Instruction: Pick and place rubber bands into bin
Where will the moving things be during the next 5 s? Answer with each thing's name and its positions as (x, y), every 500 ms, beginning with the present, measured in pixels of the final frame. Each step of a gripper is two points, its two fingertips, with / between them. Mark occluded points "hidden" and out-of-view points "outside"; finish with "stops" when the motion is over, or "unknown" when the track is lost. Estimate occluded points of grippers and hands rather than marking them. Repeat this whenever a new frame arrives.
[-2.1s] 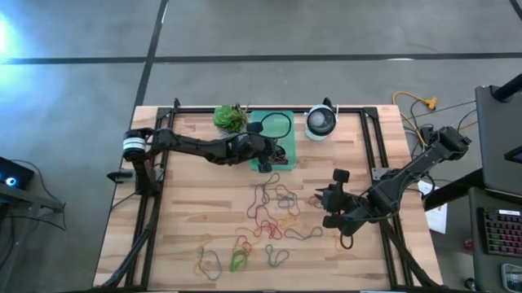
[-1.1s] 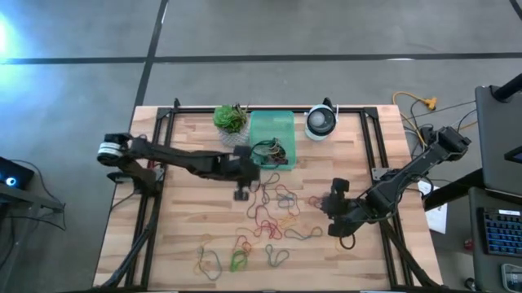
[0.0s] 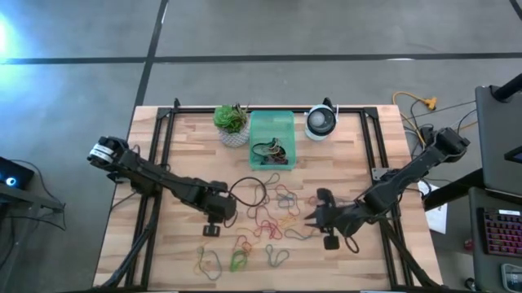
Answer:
yellow rubber band: (285, 222) (285, 222) (285, 222) (285, 222) (285, 221) (282, 208) (279, 170) (274, 146) stops
robot's left gripper: (225, 213)/(225, 217) (225, 214)/(224, 217) (225, 214)/(224, 217) (226, 214)/(225, 217) (226, 214)/(226, 217) (228, 213)/(227, 217) (228, 214)/(228, 217) (230, 214)/(229, 217) (230, 214)/(230, 218) (228, 221)/(227, 224) (212, 232)/(211, 235)
robot's right gripper: (305, 224)/(304, 220) (293, 222)/(292, 216) (290, 222)/(289, 217) (289, 223)/(288, 220) (288, 221)/(288, 221) (281, 206)/(281, 206) (277, 156)/(277, 156) (273, 131)/(273, 131) (271, 134)/(271, 134) (271, 151)/(271, 144) (273, 190)/(271, 182)

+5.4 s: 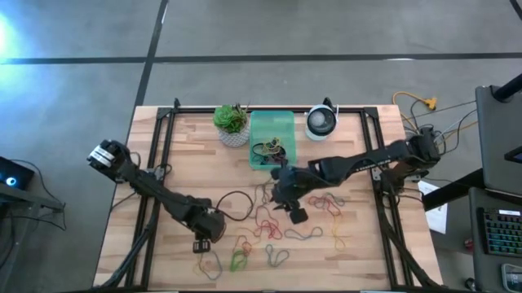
yellow rubber band: (202, 254) (202, 254) (202, 254) (204, 253) (212, 248) (233, 220) (257, 173) (268, 148) stops
robot's left gripper: (210, 231)/(210, 234) (209, 233)/(209, 237) (206, 234)/(206, 234) (219, 225)/(219, 225) (235, 213)/(235, 213) (247, 195)/(247, 195) (261, 162)/(261, 162) (265, 131)/(265, 131) (266, 131)/(266, 131) (268, 136)/(268, 136) (268, 142)/(268, 142)
robot's right gripper: (274, 209)/(271, 203) (274, 215)/(272, 210) (276, 216)/(275, 212) (279, 215)/(278, 211) (287, 197)/(287, 193) (297, 183)/(297, 180) (308, 178)/(309, 175) stops

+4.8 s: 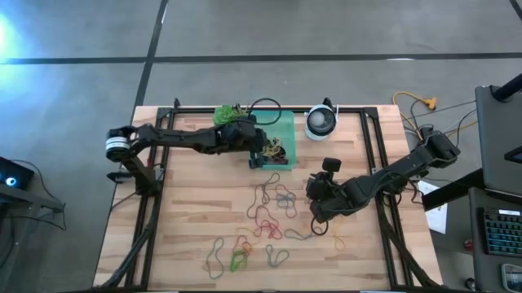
red rubber band: hidden hidden (324, 205) (324, 205) (324, 205) (324, 205) (322, 204) (312, 187) (297, 162) (282, 151) (273, 151)
robot's left gripper: (269, 141)/(269, 141) (267, 141)/(267, 141) (261, 143)/(261, 147) (245, 159)/(246, 164) (235, 175)/(236, 180) (233, 176)/(233, 181) (232, 176)/(232, 181) (232, 179)/(232, 184) (227, 190)/(228, 195) (220, 201)/(220, 206) (229, 205)/(229, 210)
robot's right gripper: (310, 177)/(311, 175) (314, 183)/(315, 180) (318, 192)/(319, 189) (322, 199)/(322, 196) (323, 200)/(324, 197) (323, 199)/(323, 198) (320, 197)/(320, 197) (308, 179)/(308, 179) (295, 148)/(295, 147) (279, 136)/(279, 136) (274, 142)/(276, 137)

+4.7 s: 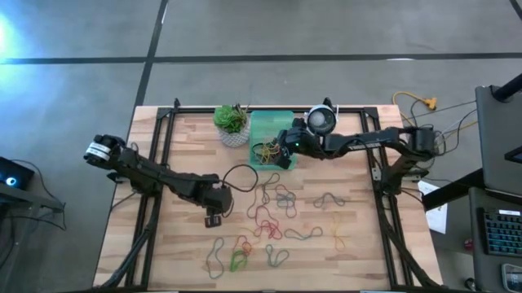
gray-green rubber band: (214, 258) (214, 258) (214, 258) (214, 258) (214, 258) (214, 258) (214, 258) hidden hidden (247, 196) (262, 167)
robot's left gripper: (221, 202)/(222, 207) (227, 212)/(227, 217) (224, 233)/(223, 239) (221, 231)/(221, 237) (222, 235)/(221, 240) (216, 236)/(215, 242) (217, 236)/(217, 237) (229, 225)/(229, 225) (239, 205)/(239, 205) (248, 179)/(248, 179) (263, 143)/(263, 143)
robot's right gripper: (276, 141)/(276, 140) (275, 142)/(278, 135) (275, 164)/(276, 155) (274, 184)/(274, 175) (284, 195)/(283, 185) (292, 196)/(292, 186) stops

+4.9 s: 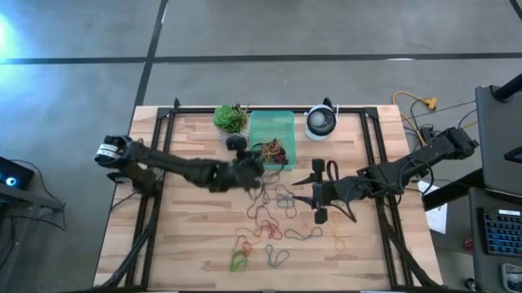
gray-green rubber band: (262, 168) (265, 162) (268, 156) (271, 152) stops
blue rubber band: (285, 200) (285, 200) (285, 200) (285, 200) (285, 200) (285, 200) (285, 200) (285, 200) (286, 199) (291, 195) (302, 190)
red rubber band: (286, 200) (286, 200) (286, 200) (286, 200) (286, 200) (286, 200) (286, 200) (286, 200) (287, 200) (291, 197) (297, 195)
robot's left gripper: (260, 149)/(260, 149) (266, 130)/(266, 130) (269, 135)/(270, 138) (259, 151)/(260, 158) (241, 196)/(240, 202) (243, 213)/(242, 219) stops
robot's right gripper: (293, 196)/(292, 186) (294, 196)/(293, 186) (294, 196)/(293, 186) (312, 194)/(313, 185) (315, 196)/(317, 188) (300, 199)/(300, 191) (288, 201)/(287, 194) (286, 199)/(286, 195) (286, 195)/(286, 195) (285, 194)/(285, 194) (304, 187)/(304, 187)

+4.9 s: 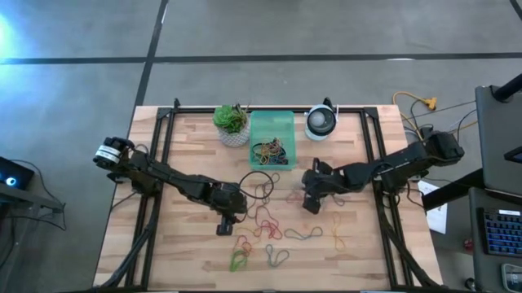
blue rubber band: (302, 190) (303, 191) (306, 195) (306, 195) (306, 195) (306, 195) (308, 195) (308, 194) (307, 191) (298, 176) (291, 158)
robot's right gripper: (303, 189)/(303, 189) (305, 187)/(305, 187) (307, 190)/(307, 190) (306, 191)/(307, 187) (306, 188)/(306, 187) (305, 192)/(305, 192) (312, 194)/(314, 191) (313, 195)/(315, 192) (309, 189)/(309, 189) (294, 165)/(294, 165) (290, 123)/(290, 123)

